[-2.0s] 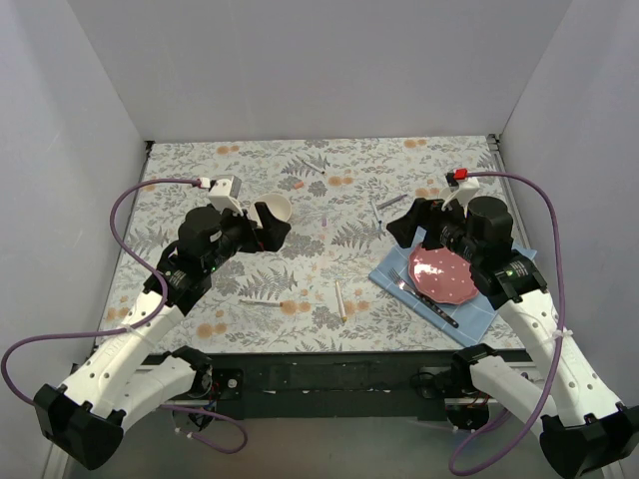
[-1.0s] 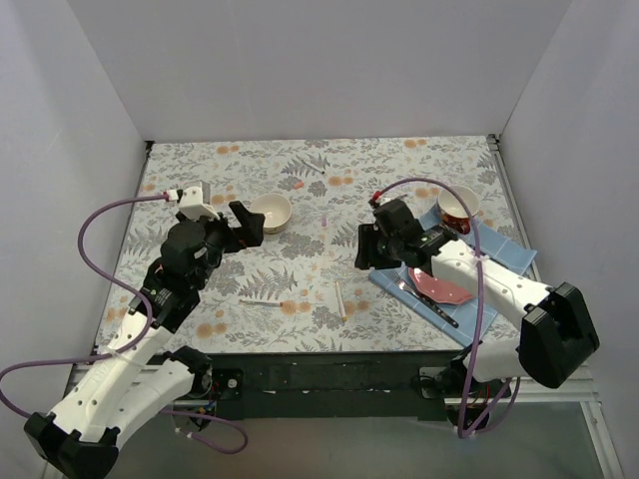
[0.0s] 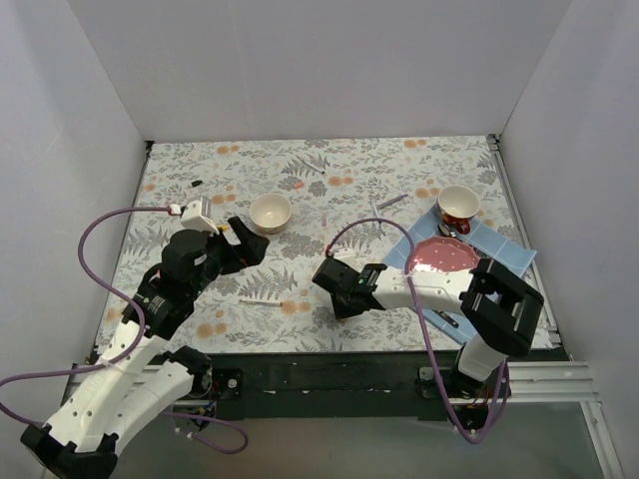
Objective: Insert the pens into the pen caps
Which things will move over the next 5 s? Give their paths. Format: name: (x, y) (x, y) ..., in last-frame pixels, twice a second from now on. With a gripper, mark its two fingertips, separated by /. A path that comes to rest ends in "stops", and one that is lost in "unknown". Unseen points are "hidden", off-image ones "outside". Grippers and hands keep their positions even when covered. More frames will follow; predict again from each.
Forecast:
robot's left gripper: (236, 247)/(267, 238) (273, 286)/(294, 274) (299, 289)/(317, 279) (282, 277)/(303, 265) (271, 277)/(293, 264) (283, 288)/(302, 277) (302, 292)/(321, 281) (322, 285)/(339, 277) (334, 286)/(337, 285) (336, 284)/(339, 282) (339, 287)/(341, 288)
robot's right gripper: (340, 313)/(345, 312) (355, 313)/(355, 313) (344, 304)/(344, 304) (334, 297)/(343, 298) (339, 300)/(346, 300) (342, 300)/(342, 300) (342, 304)/(342, 304) (337, 303)/(337, 303) (336, 301)/(336, 301) (330, 307)/(344, 303) (330, 318)/(341, 309)

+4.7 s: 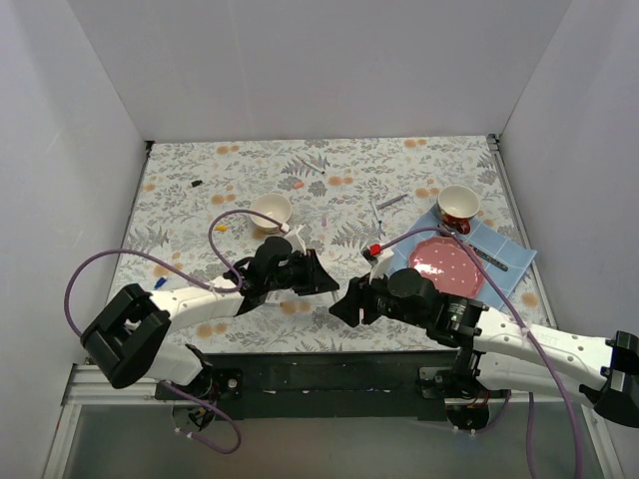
white pen with yellow tip: (335, 296) (333, 302) (331, 304) (332, 299) (332, 297) (347, 291) (361, 286) (366, 283) (367, 281) (370, 277) (374, 273)
robot's left gripper: (335, 287)/(339, 286) (337, 293)/(340, 293) (337, 293)/(340, 294) (339, 289)/(340, 289) (338, 287)/(339, 288) (323, 272)/(338, 270) (223, 221)/(241, 197) (193, 198)/(223, 196) (219, 209)/(232, 220) (220, 220)/(231, 231) (216, 225)/(224, 233)
robot's right gripper: (330, 309)/(344, 300) (329, 323)/(339, 314) (327, 322)/(334, 316) (328, 315)/(336, 310) (327, 314)/(330, 311) (335, 309)/(335, 309) (355, 303)/(355, 303) (360, 299)/(361, 299) (361, 297)/(361, 297) (364, 294)/(364, 293) (368, 288)/(369, 287)

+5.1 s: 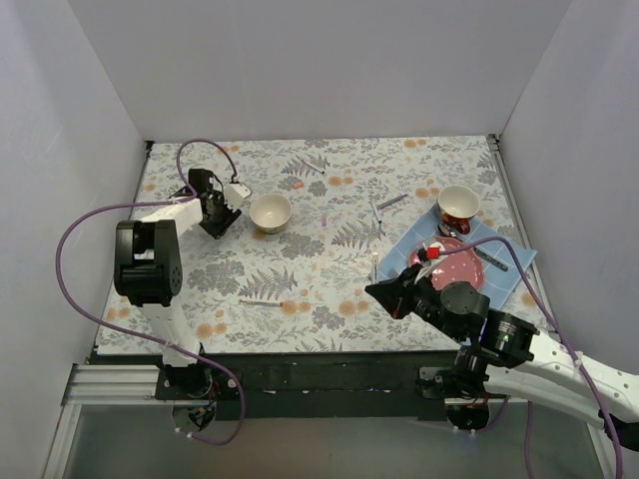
white pen with yellow tip: (374, 271) (380, 271) (375, 269) (375, 269) (377, 268) (376, 270) (361, 277) (345, 284) (331, 282) (316, 279) (311, 279)
yellow pen cap: hidden hidden hidden hidden hidden hidden hidden (289, 241) (295, 243) (302, 246) (305, 249)
robot's left gripper: (215, 227)/(223, 234) (212, 239)/(222, 247) (216, 220)/(226, 232) (224, 225)/(231, 233) (223, 239)/(228, 244) (227, 246)/(229, 248) (239, 264)/(242, 265) (287, 242)/(289, 242) (302, 243)/(303, 244) (304, 244)/(305, 245) (307, 247)/(307, 247)
robot's right gripper: (369, 286)/(369, 286) (373, 287)/(374, 287) (370, 285)/(370, 285) (369, 284)/(370, 284) (370, 284)/(371, 283) (375, 284)/(375, 284) (369, 295)/(370, 294) (341, 300)/(341, 300) (317, 296)/(318, 296) (311, 295)/(311, 295) (310, 297)/(310, 297)

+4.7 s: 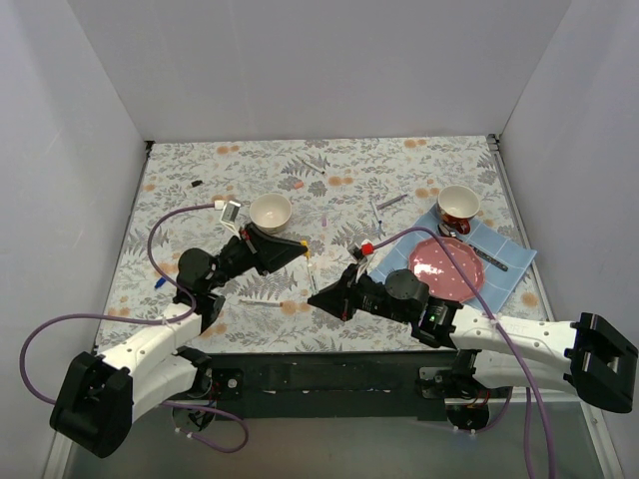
robot's left gripper: (306, 246)/(306, 247) (306, 248)/(307, 249) (305, 251)/(306, 252) (306, 254)/(307, 255) (304, 255)/(306, 258) (307, 248)/(313, 260) (313, 250)/(316, 262) (314, 248)/(316, 256) stops
robot's right gripper: (310, 297)/(310, 297) (309, 298)/(310, 297) (310, 299)/(310, 299) (311, 299)/(311, 298) (309, 290)/(309, 290) (311, 284)/(311, 284) (312, 294)/(312, 293) (314, 295)/(315, 295) (318, 294)/(319, 293) (319, 285)/(320, 285) (317, 287)/(318, 286)

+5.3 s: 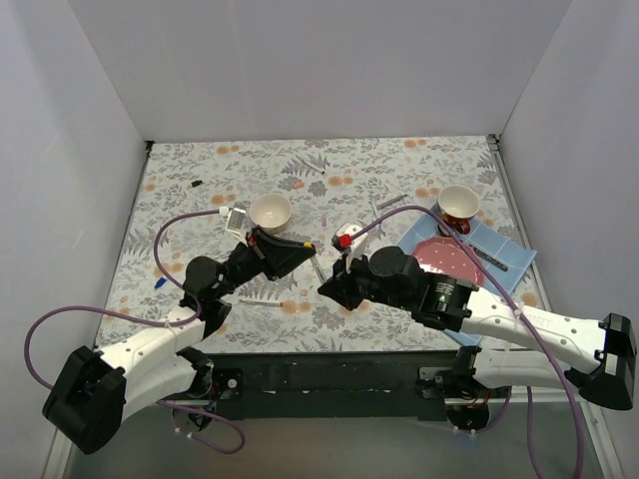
white pen with yellow tip: (318, 269) (318, 269) (318, 260) (318, 259) (320, 261) (325, 257) (329, 246) (335, 238) (345, 239) (352, 239) (351, 245)
yellow pen cap: (309, 249) (305, 249) (305, 239) (304, 238) (306, 241) (313, 239) (327, 231) (348, 226) (363, 227) (369, 227) (363, 233)
robot's left gripper: (316, 251)/(317, 252) (313, 253)/(314, 255) (314, 242)/(315, 244) (312, 240)/(314, 242) (317, 250)/(318, 251) (319, 242)/(321, 243) (322, 240)/(324, 241) (333, 236)/(340, 248) (340, 251)/(353, 269) (330, 251)/(345, 272) (330, 231)/(346, 252)
robot's right gripper: (321, 284)/(321, 284) (323, 283)/(323, 282) (324, 271)/(325, 271) (323, 267)/(324, 267) (325, 276)/(326, 276) (327, 267)/(327, 267) (330, 266)/(330, 265) (321, 242)/(321, 242) (331, 244)/(331, 244) (332, 247)/(332, 246) (331, 257)/(331, 256)

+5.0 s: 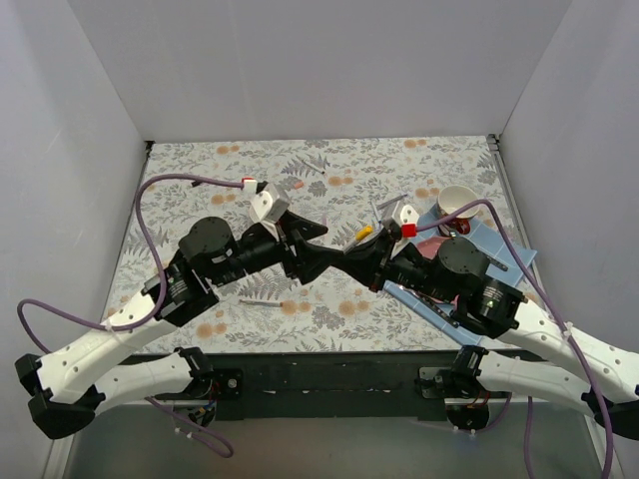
white pen with yellow tip: (351, 244) (347, 247) (343, 251) (339, 261) (335, 264) (334, 261) (336, 268) (334, 276) (334, 281) (334, 281) (330, 278)
yellow pen cap: (363, 233) (356, 234) (351, 236) (344, 238) (336, 238) (334, 235) (335, 240) (332, 252) (332, 258) (331, 259) (325, 256)
robot's left gripper: (328, 230)/(344, 252) (340, 231)/(354, 251) (350, 244)/(352, 250) (348, 251)/(351, 256) (343, 253)/(344, 258) (343, 251)/(344, 256) (330, 230)/(338, 254) (331, 221)/(344, 242) (338, 234)/(341, 241) (343, 246)/(344, 249) (334, 244)/(334, 246)
robot's right gripper: (332, 256)/(332, 256) (327, 262)/(328, 261) (326, 264)/(327, 264) (335, 283)/(344, 262) (332, 283)/(336, 264) (324, 274)/(324, 274) (327, 280)/(327, 280) (325, 289)/(325, 289) stops

